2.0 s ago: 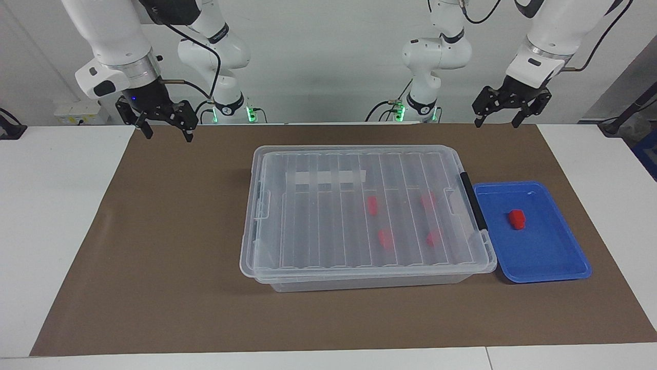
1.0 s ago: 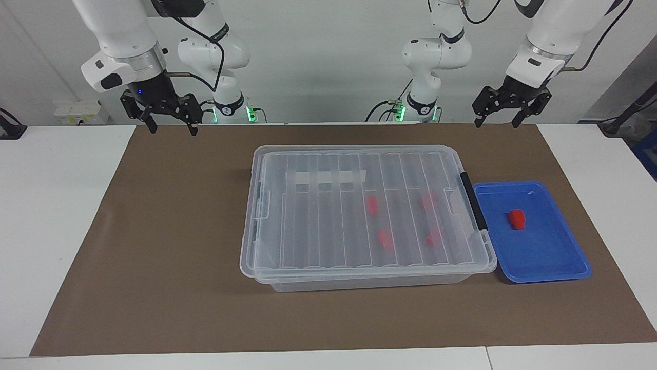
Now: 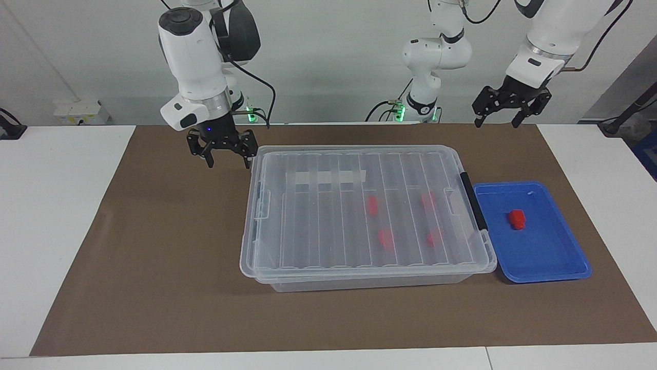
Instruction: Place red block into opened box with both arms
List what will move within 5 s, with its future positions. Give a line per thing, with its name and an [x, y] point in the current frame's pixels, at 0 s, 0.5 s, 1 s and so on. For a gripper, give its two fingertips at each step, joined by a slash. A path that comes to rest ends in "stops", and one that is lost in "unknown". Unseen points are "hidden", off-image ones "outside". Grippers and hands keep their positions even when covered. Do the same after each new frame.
clear plastic box lid: [360, 207] [360, 207] [356, 207] [340, 207] [317, 208] [295, 209] [283, 209] stops
red block: [517, 219] [517, 219] [517, 219] [517, 219] [517, 219] [517, 219] [517, 219] [517, 219] [517, 217] [531, 204] [498, 199]
robot's left gripper: [480, 125]/[515, 124] [480, 125]/[515, 124] [480, 125]/[515, 124] [503, 123]/[536, 121] [526, 163]/[558, 161] [512, 198]/[539, 195] [504, 214]/[530, 211] [503, 217]/[527, 216] [509, 219]/[519, 219] [527, 203]/[538, 203] [488, 196]/[497, 192]
robot's right gripper: [213, 166]/[247, 167] [234, 184]/[266, 184] [225, 190]/[256, 191] [204, 196]/[236, 193] [183, 199]/[216, 193] [156, 202]/[191, 193] [150, 202]/[185, 192] [153, 195]/[188, 189] [169, 173]/[205, 172] [163, 143]/[201, 145] [157, 141]/[196, 144]

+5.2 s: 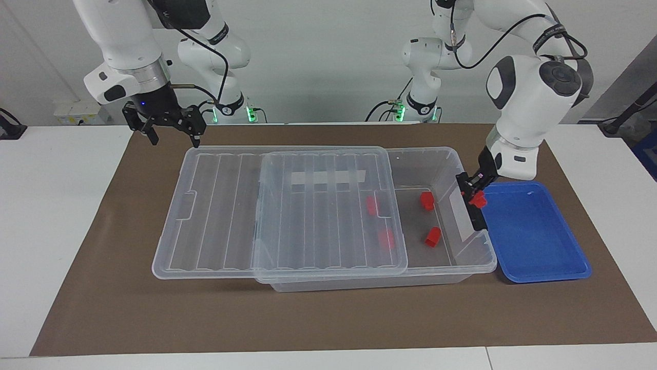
clear plastic box lid: [283, 209] [283, 209] [283, 209] [283, 209] [283, 209] [283, 209] [283, 209] [292, 209] [313, 208] [345, 207] [359, 207]
red block: [478, 199] [447, 205] [422, 209] [411, 217] stops
robot's left gripper: [468, 199]/[476, 193] [414, 204]/[421, 199] [411, 210]/[418, 205] [403, 220]/[410, 215] [401, 223]/[417, 212] [436, 203]/[460, 188] [512, 152]/[545, 145] [527, 136]/[564, 136] [499, 131]/[538, 134] [488, 131]/[526, 136] [486, 134]/[523, 135]
robot's right gripper: [157, 142]/[196, 145] [158, 142]/[196, 145] [154, 142]/[192, 145] [154, 142]/[192, 146] [150, 144]/[187, 148] [148, 172]/[164, 173] [152, 195]/[153, 195] [165, 211]/[166, 211] [200, 211]/[200, 211] [231, 206]/[232, 206] [246, 203]/[246, 203]

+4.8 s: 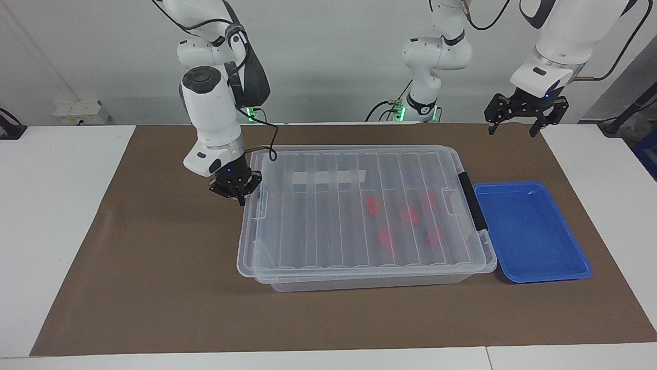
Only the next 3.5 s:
robot's left gripper: [494, 132]/[532, 133] [474, 140]/[511, 141] [477, 139]/[515, 140] stops
robot's right gripper: [243, 204]/[243, 204] [247, 203]/[247, 203] [246, 200]/[247, 200] [205, 178]/[220, 178] [173, 148]/[210, 149] [161, 134]/[200, 135] stops

